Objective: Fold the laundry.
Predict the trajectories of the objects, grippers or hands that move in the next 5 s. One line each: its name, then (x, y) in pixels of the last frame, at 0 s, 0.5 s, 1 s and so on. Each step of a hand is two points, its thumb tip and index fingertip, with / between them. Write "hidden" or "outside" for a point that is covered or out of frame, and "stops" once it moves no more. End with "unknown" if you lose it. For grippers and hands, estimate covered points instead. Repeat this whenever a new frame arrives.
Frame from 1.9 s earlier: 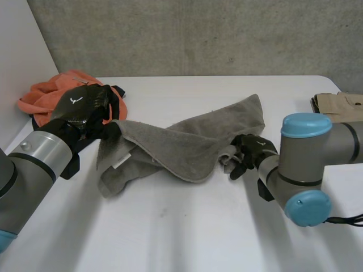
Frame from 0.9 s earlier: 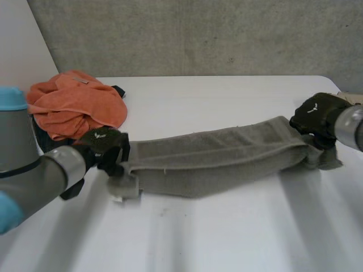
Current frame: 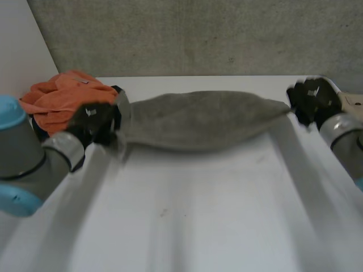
grey towel: (199, 121) (206, 166) (213, 108) (213, 65) (205, 140) (205, 150) (206, 161) (206, 163) (217, 164) (236, 165) (222, 171)
left robot hand: (113, 141)/(117, 129) (102, 184)/(111, 174) (102, 106)/(108, 94) (106, 90)/(110, 77) (116, 165)/(124, 150) (112, 159)/(124, 129) (107, 153)/(123, 108) (108, 163)/(121, 118) (102, 149)/(113, 102) (99, 141)/(110, 88) (112, 145)/(126, 88)
right robot hand: (302, 121)/(293, 108) (328, 161)/(310, 144) (325, 86)/(316, 72) (333, 66)/(324, 54) (315, 146)/(302, 127) (310, 140)/(295, 109) (305, 134)/(288, 91) (315, 171)/(297, 134) (338, 167)/(327, 145) (301, 147)/(282, 125) (241, 164)/(209, 129)

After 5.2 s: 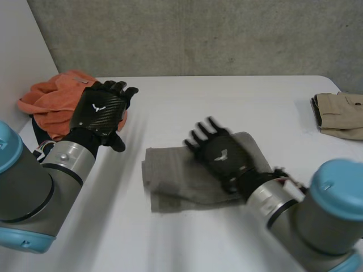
grey towel: (207, 174) (204, 173) (183, 180) (185, 180) (185, 180) (185, 180) (195, 138) (316, 80) (346, 101) (346, 109) (346, 109)
left robot hand: (121, 148)/(137, 90) (128, 155)/(143, 95) (136, 162)/(146, 102) (165, 200)/(171, 147) (177, 196)/(211, 138) (182, 190)/(229, 128) (178, 167)/(220, 102) (188, 138)/(226, 64) (195, 143)/(233, 70) (155, 69)/(178, 15) (90, 103)/(95, 62)
right robot hand: (222, 182)/(185, 142) (257, 175)/(238, 147) (190, 196)/(165, 147) (211, 201)/(197, 158) (204, 212)/(188, 165) (199, 212)/(179, 166) (209, 151)/(196, 121) outside outside outside (274, 137)/(255, 88)

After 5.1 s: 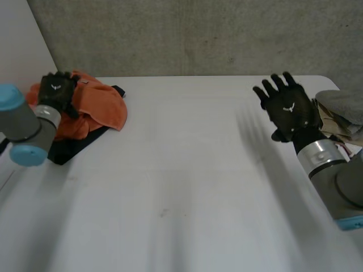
orange towel: (75, 105) (156, 146) (221, 178) (214, 171) (210, 158) (202, 130) (168, 123) (170, 153) (184, 135) (189, 125) (192, 119)
left robot hand: (77, 116)/(78, 77) (148, 150)/(162, 103) (186, 170)/(207, 117) (135, 149)/(151, 94) (161, 140)/(177, 99) (169, 123)/(178, 104) (143, 130)/(152, 94) (136, 158)/(150, 111) (138, 159)/(157, 133) (127, 152)/(140, 133) (117, 148)/(124, 133)
right robot hand: (274, 137)/(255, 88) (282, 140)/(266, 90) (281, 158)/(269, 107) (249, 192)/(242, 154) (244, 150)/(238, 132) (251, 96)/(245, 77) (242, 83)/(235, 63) (222, 77)/(212, 66) (211, 46)/(201, 41) (236, 84)/(227, 75) (258, 117)/(250, 105)

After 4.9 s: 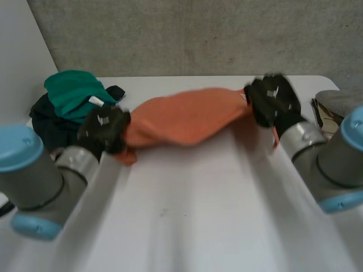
orange towel: (193, 118) (189, 125) (186, 132) (187, 112) (191, 75) (181, 72) (160, 94) (170, 98) (201, 92) (213, 84) (203, 66)
left robot hand: (119, 147)/(126, 133) (107, 149)/(114, 134) (94, 150)/(102, 136) (82, 106)/(89, 95) (70, 30)/(76, 27) (75, 4)/(79, 0) (92, 11)/(91, 0) (81, 34)/(79, 18) (51, 68)/(49, 49) (77, 24)/(77, 11) (87, 42)/(88, 29)
right robot hand: (256, 114)/(248, 102) (262, 128)/(254, 115) (268, 141)/(260, 128) (290, 103)/(283, 94) (324, 29)/(318, 27) (304, 44)/(299, 30) (249, 117)/(243, 81) (272, 106)/(268, 70) (348, 39)/(347, 19) (340, 33)/(336, 17) (326, 45)/(322, 27)

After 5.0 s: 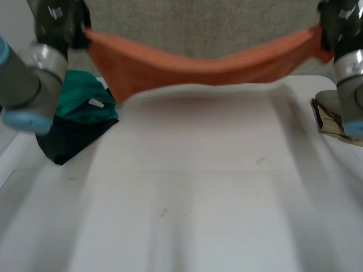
orange towel: (203, 66) (204, 146) (207, 151) (210, 156) (213, 160) (212, 159) (211, 159) (213, 159) (216, 159) (218, 161) (219, 164)
left robot hand: (87, 42)/(88, 29) (85, 187)/(91, 176) (89, 173)/(98, 147) (93, 159)/(105, 119) (97, 149)/(111, 97) (99, 152)/(112, 101) (103, 156)/(115, 104) (109, 162)/(122, 108) (104, 162)/(117, 105) (116, 169)/(128, 116) (151, 186)/(165, 147)
right robot hand: (326, 45)/(322, 27) (324, 162)/(313, 151) (326, 161)/(311, 139) (328, 160)/(310, 127) (329, 157)/(310, 115) (329, 144)/(316, 102) (331, 137)/(323, 100) (341, 158)/(335, 144) (249, 167)/(237, 153) (210, 176)/(194, 156) (252, 185)/(236, 149)

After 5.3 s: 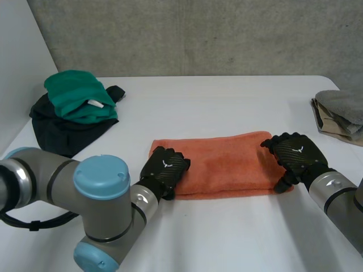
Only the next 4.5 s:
orange towel: (220, 167) (211, 167) (208, 168) (204, 169) (202, 170) (200, 170) (200, 170) (204, 163) (210, 155) (211, 155)
left robot hand: (172, 197)/(187, 165) (143, 184)/(159, 151) (160, 176)/(177, 133) (177, 167)/(194, 116) (188, 166)/(211, 106) (192, 176)/(229, 111) (194, 184)/(241, 115) (191, 172)/(234, 101) (190, 157)/(228, 84) (191, 169)/(229, 98)
right robot hand: (277, 190)/(261, 145) (264, 200)/(252, 164) (252, 187)/(241, 145) (240, 173)/(231, 126) (229, 173)/(220, 122) (219, 194)/(207, 143) (211, 208)/(195, 158) (218, 180)/(204, 142) (229, 157)/(218, 129) (233, 181)/(212, 144)

